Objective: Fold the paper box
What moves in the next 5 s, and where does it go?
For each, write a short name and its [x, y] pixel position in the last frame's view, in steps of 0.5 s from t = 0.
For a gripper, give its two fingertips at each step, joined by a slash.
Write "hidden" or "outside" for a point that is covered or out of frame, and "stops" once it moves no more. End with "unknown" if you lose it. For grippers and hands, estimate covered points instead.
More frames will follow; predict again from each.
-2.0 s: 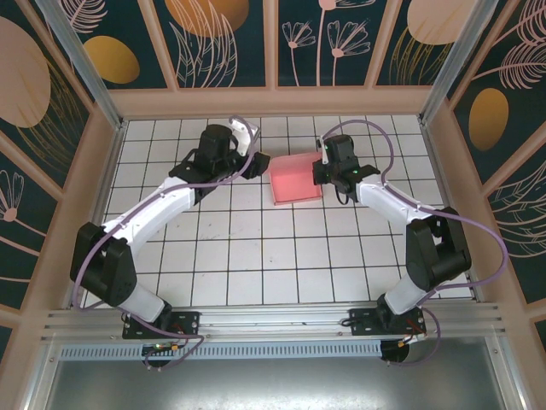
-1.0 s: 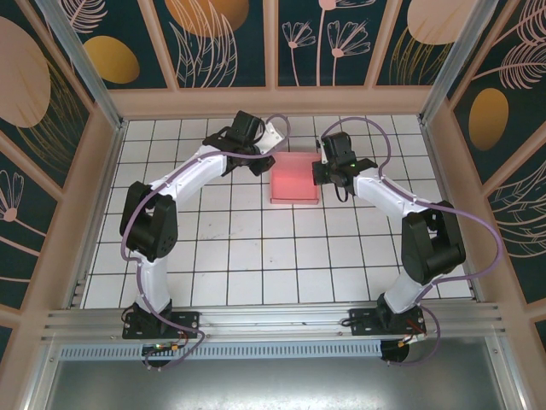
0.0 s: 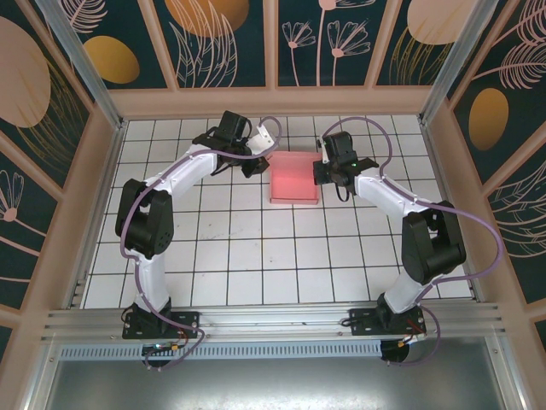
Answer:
pink paper box: [293, 178] [295, 179] [297, 179] [295, 175] [293, 172] [295, 173] [296, 179] [296, 184] [295, 186] stops
robot's left gripper: [265, 162]/[267, 165] [267, 164]/[269, 167] [268, 166]/[268, 166] [269, 161]/[269, 161] [271, 157]/[271, 157] [274, 156]/[274, 156] [277, 165]/[277, 165] [275, 174]/[275, 174] [274, 177]/[274, 177] stops
robot's right gripper: [322, 169]/[322, 169] [322, 170]/[322, 170] [322, 170]/[322, 170] [320, 168]/[321, 168] [318, 166]/[319, 166] [319, 167]/[320, 167] [321, 173]/[322, 173] [321, 182]/[321, 182] [321, 189]/[321, 189] [319, 191]/[320, 191] [314, 189]/[325, 189]

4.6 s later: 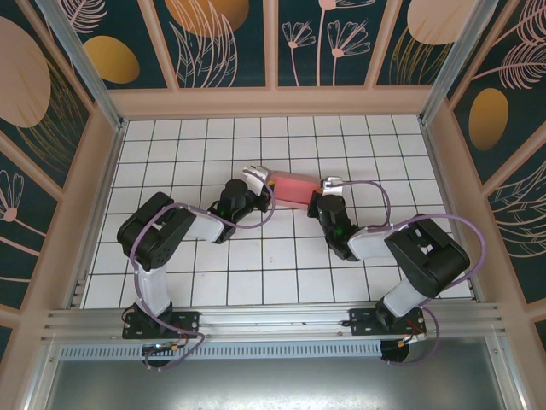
robot's left gripper: [272, 182]/[272, 182] [270, 179]/[270, 179] [271, 178]/[271, 178] [271, 178]/[271, 178] [263, 183]/[274, 188] [248, 173]/[273, 185] [257, 161]/[278, 163] [263, 183]/[273, 184] [263, 184]/[275, 185] [269, 187]/[277, 187] [268, 186]/[274, 185]
robot's right gripper: [318, 191]/[320, 191] [312, 190]/[328, 190] [306, 189]/[333, 185] [319, 143]/[345, 147] [305, 162]/[330, 165] [305, 180]/[329, 181] [306, 184]/[329, 185] [307, 192]/[328, 194] [308, 191]/[327, 193] [312, 179]/[333, 184] [315, 179]/[330, 188]

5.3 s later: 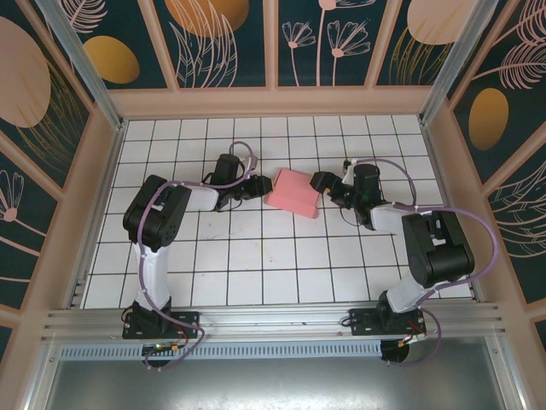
pink paper box: [293, 192] [292, 191] [289, 189] [289, 187] [289, 186] [291, 182] [295, 177] [300, 173] [297, 176] [292, 177] [292, 178]
robot's left gripper: [268, 188]/[273, 186] [265, 187]/[269, 185] [264, 185]/[267, 184] [262, 185]/[265, 183] [262, 186]/[266, 184] [255, 184]/[263, 181] [241, 167]/[259, 175] [252, 174]/[269, 195] [257, 179]/[267, 196] [264, 179]/[272, 193] [265, 181]/[270, 190]
robot's right gripper: [312, 179]/[326, 189] [311, 182]/[324, 192] [308, 183]/[320, 194] [306, 183]/[315, 196] [305, 184]/[310, 193] [307, 184]/[310, 191] [313, 177]/[316, 184] [320, 172]/[322, 178] [319, 176]/[320, 184] [312, 177]/[313, 185] [312, 178]/[312, 186]

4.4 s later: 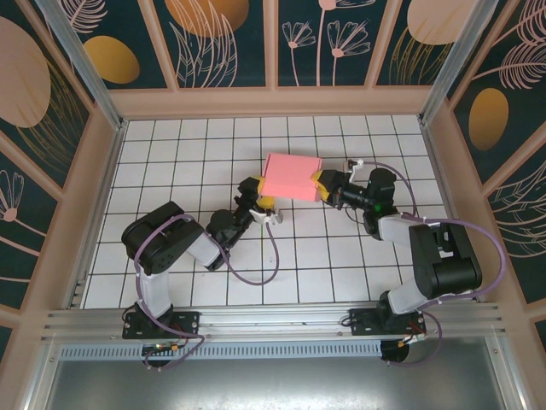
pink paper box: [292, 177] [292, 178] [292, 179] [293, 179] [294, 176] [291, 192] [289, 199] [287, 206] [286, 213] stops
robot's left gripper: [264, 178]/[271, 193] [265, 180]/[270, 190] [266, 182]/[269, 189] [266, 183]/[270, 189] [268, 180]/[271, 188] [263, 190]/[266, 200] [260, 206]/[262, 216] stops
robot's right gripper: [313, 177]/[313, 184] [312, 178]/[312, 185] [312, 178]/[312, 186] [311, 178]/[313, 192] [334, 170]/[343, 183] [329, 176]/[349, 174] [305, 194]/[325, 182] [308, 195]/[320, 188] [312, 197]/[319, 192] [314, 200]/[317, 198] [314, 199]/[314, 199]

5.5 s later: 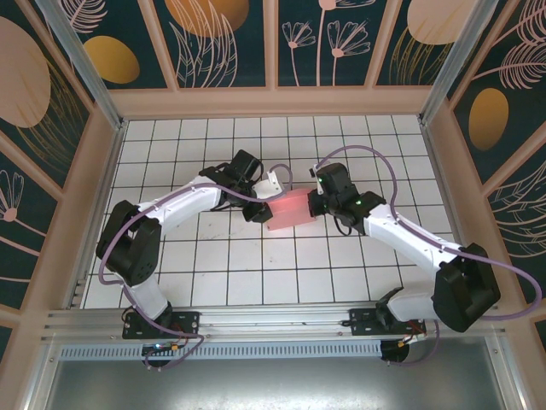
robot's left gripper: [265, 207]/[269, 215] [266, 204]/[269, 212] [266, 202]/[269, 210] [266, 202]/[270, 210] [259, 199]/[268, 214] [251, 180]/[274, 198] [245, 178]/[264, 187] [258, 184]/[269, 190] [262, 186]/[273, 191] [263, 191]/[266, 192] [265, 191]/[265, 191]

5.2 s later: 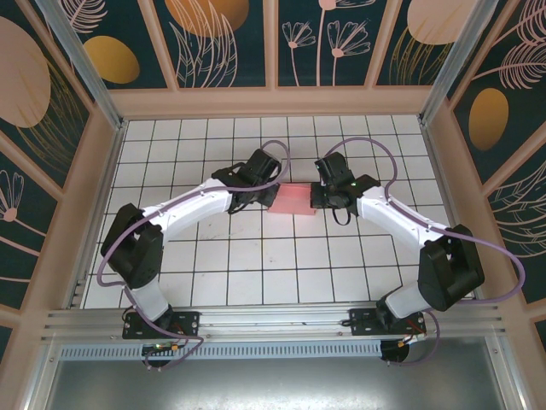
robot's left gripper: [267, 189]/[267, 189] [269, 188]/[269, 188] [269, 189]/[269, 189] [270, 189]/[270, 189] [269, 189]/[269, 189] [270, 188]/[270, 188] [269, 187]/[269, 187] [271, 186]/[271, 186] [271, 188]/[272, 188] [265, 197]/[276, 199] [264, 190]/[283, 191]
robot's right gripper: [320, 196]/[320, 196] [321, 195]/[322, 195] [321, 195]/[321, 195] [321, 195]/[321, 195] [321, 195]/[321, 195] [321, 194]/[321, 194] [319, 193]/[319, 193] [308, 186]/[329, 185] [308, 178]/[328, 181] [308, 186]/[327, 189] [307, 185]/[325, 188]

